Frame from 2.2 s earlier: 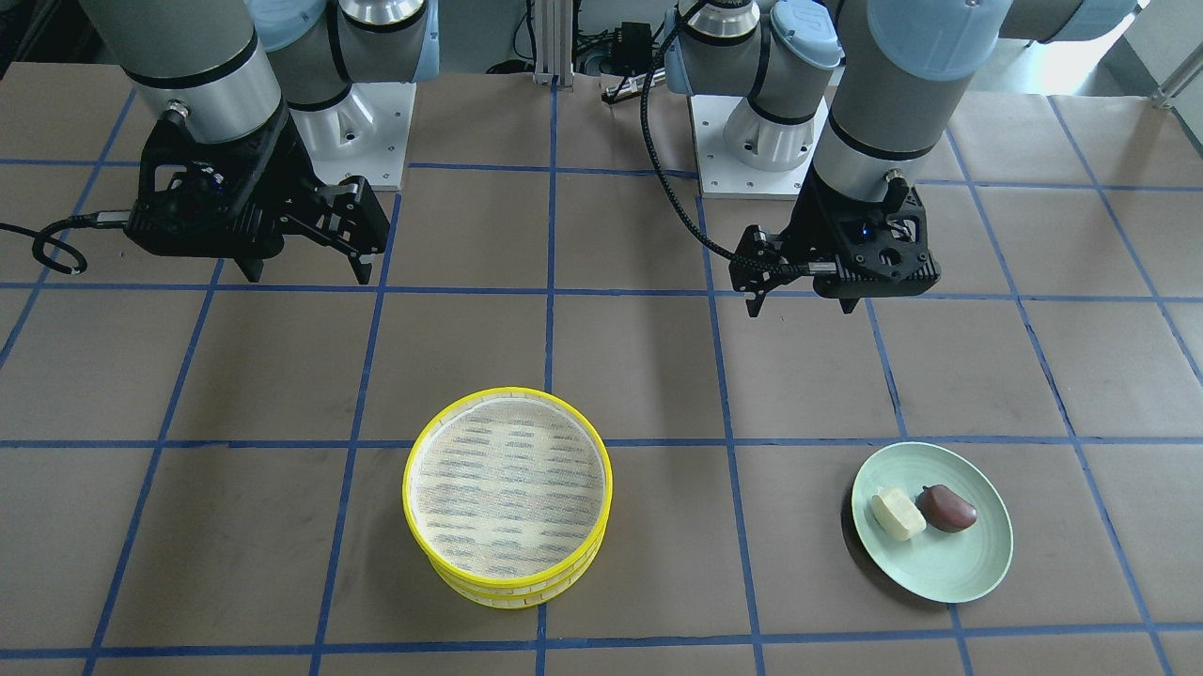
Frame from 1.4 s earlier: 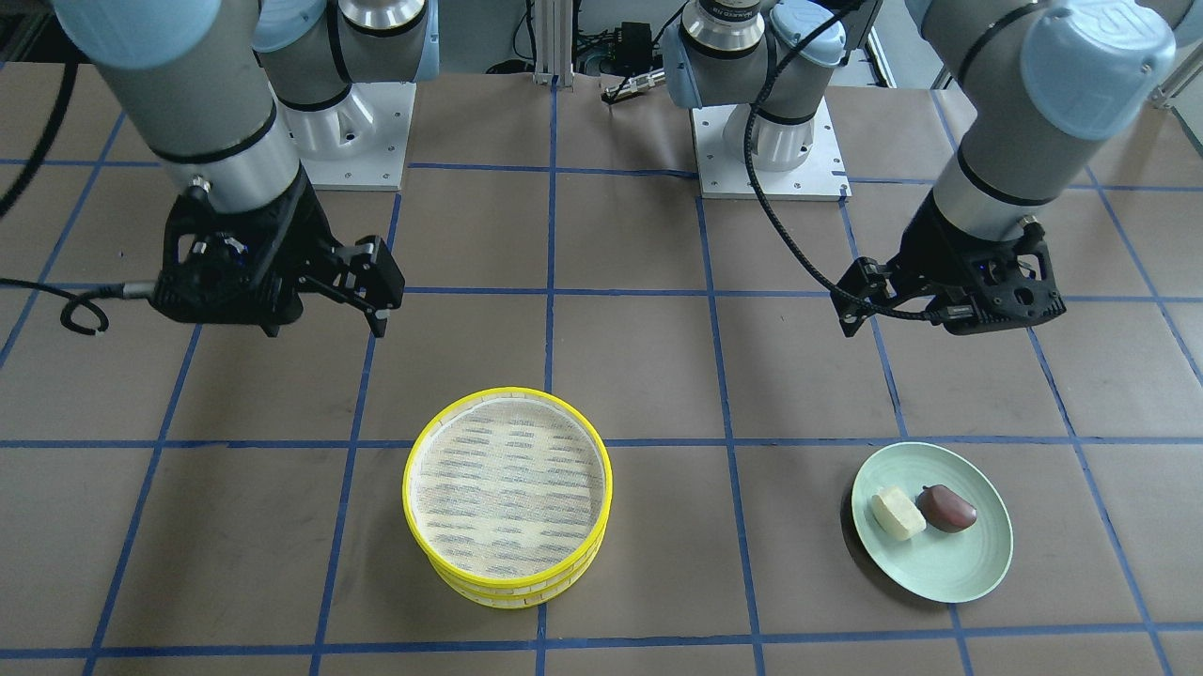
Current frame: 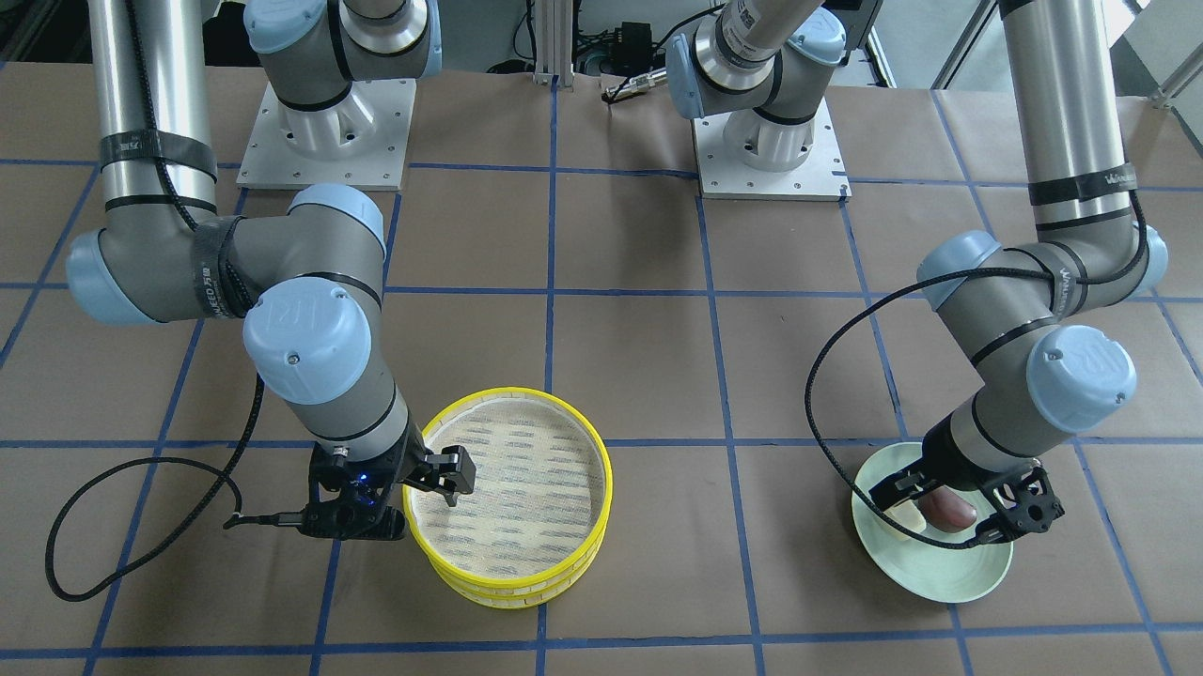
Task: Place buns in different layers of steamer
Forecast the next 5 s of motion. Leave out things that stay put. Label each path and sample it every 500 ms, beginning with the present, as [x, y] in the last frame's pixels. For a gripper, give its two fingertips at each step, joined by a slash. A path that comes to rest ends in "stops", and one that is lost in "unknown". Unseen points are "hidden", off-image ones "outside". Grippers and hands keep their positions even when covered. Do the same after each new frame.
yellow-rimmed steamer layer: [508, 490] [508, 496] [508, 502] [464, 483] [373, 448] [282, 421] stops
white bun: [902, 513] [902, 516] [902, 519] [905, 522] [890, 527] [843, 532] [624, 515] [548, 514] [516, 516] [513, 521] [509, 524]
robot's left gripper: [926, 481]/[880, 503] [920, 495]/[875, 516] [907, 504]/[870, 521] [897, 514]/[891, 517] [899, 515]/[893, 518] [778, 528]/[771, 529] [605, 507]/[598, 506] [521, 509]/[515, 506] [531, 509]/[487, 497] [546, 506]/[475, 487] [571, 512]/[497, 489]
robot's right gripper: [455, 497]/[380, 495] [438, 499]/[401, 498] [418, 500]/[410, 500] [341, 464]/[333, 464] [194, 435]/[185, 436] [180, 434]/[171, 436] stops

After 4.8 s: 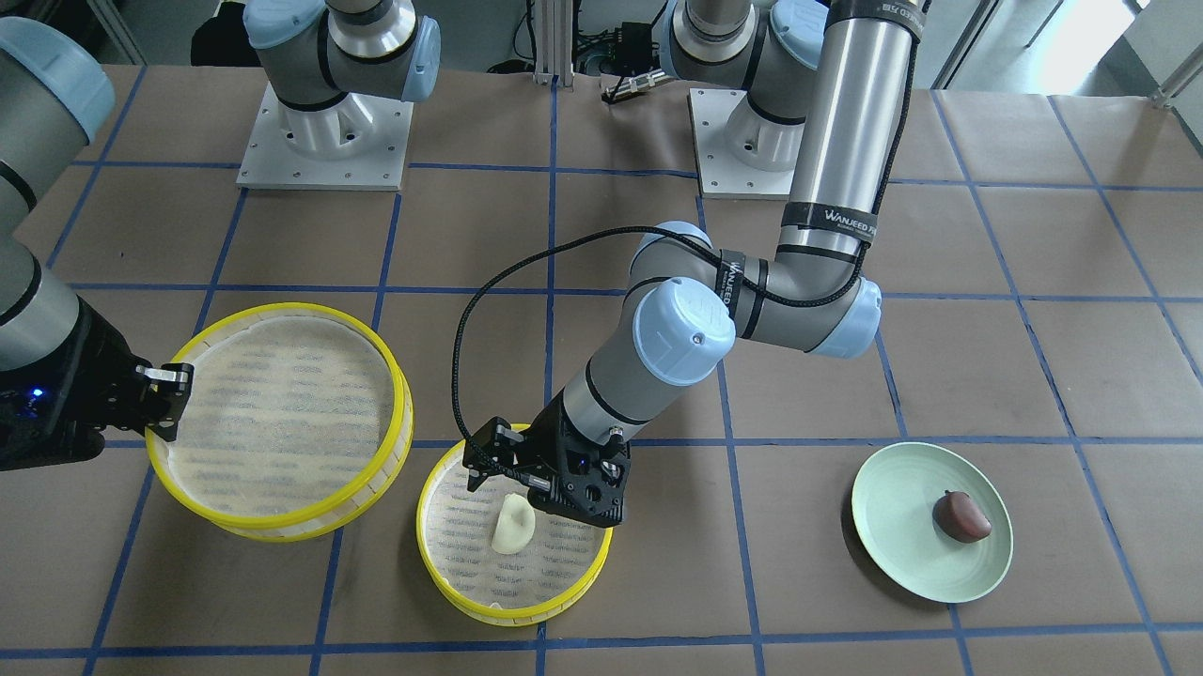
yellow-rimmed steamer layer: [280, 422] [283, 424] [339, 444] [411, 469] [468, 488] [492, 494] [508, 498] stops
brown bun: [962, 515] [962, 515] [962, 515] [962, 515] [963, 515] [964, 516] [963, 517] [961, 520] [963, 530] [965, 541] [955, 545]
robot's left gripper: [547, 506]/[475, 486] [671, 514]/[592, 496] [867, 487]/[788, 489] [1009, 461]/[947, 484] [982, 475]/[939, 500] [983, 485]/[941, 511] [980, 501]/[942, 528] [957, 511]/[933, 528] [958, 522]/[948, 529] [951, 536]/[942, 541] [938, 541]/[930, 545]
robot's right gripper: [178, 434]/[169, 435] [181, 435]/[172, 436] [203, 442]/[194, 443] [293, 460]/[285, 460] [380, 486]/[372, 486] [413, 491]/[405, 491] [417, 492]/[410, 491] stops

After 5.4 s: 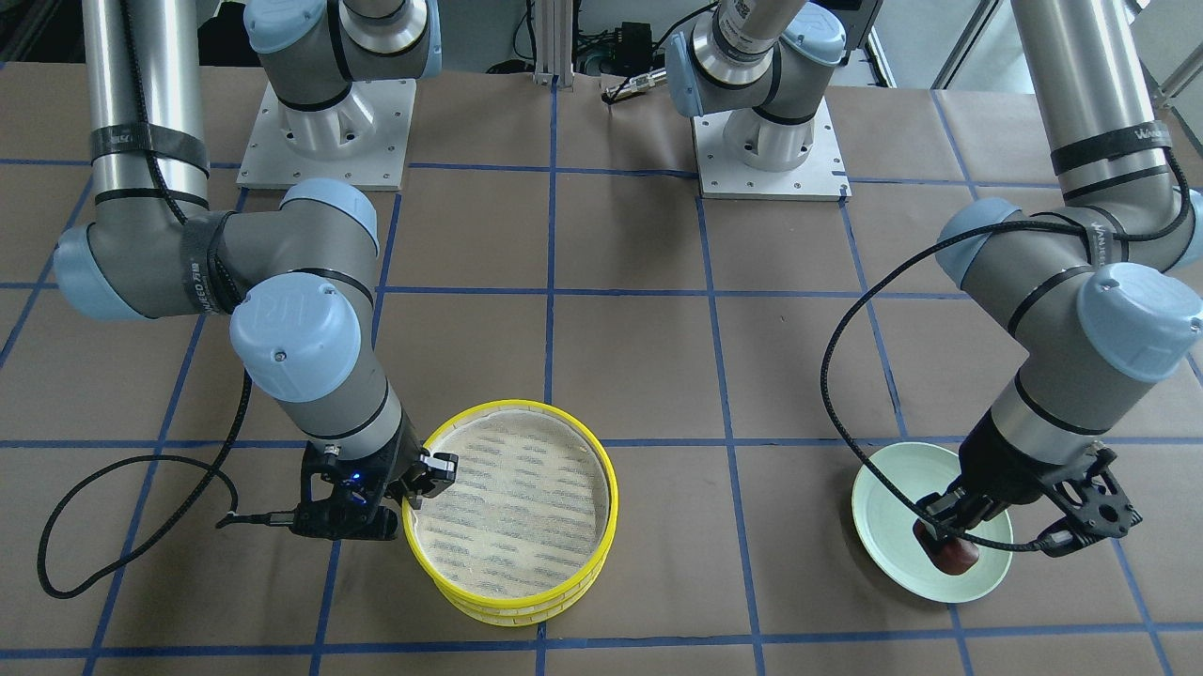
brown bun: [947, 548] [947, 548] [937, 550] [926, 552] [868, 547] [699, 526] [619, 514] [559, 505] [532, 497] [562, 489] [566, 488]
robot's left gripper: [938, 541]/[930, 544] [937, 541]/[929, 544] [936, 541]/[928, 544] [936, 540]/[928, 544] [879, 546]/[870, 548] [668, 514]/[657, 513] [528, 491]/[517, 488] [525, 497]/[481, 487] [550, 487]/[469, 470] [620, 462]/[539, 458] [750, 405]/[667, 414]
robot's right gripper: [421, 500]/[414, 499] [420, 500]/[413, 500] [421, 500]/[412, 499] [437, 500]/[393, 499] [389, 471]/[324, 470] [296, 351]/[220, 350] [287, 304]/[210, 301] stops

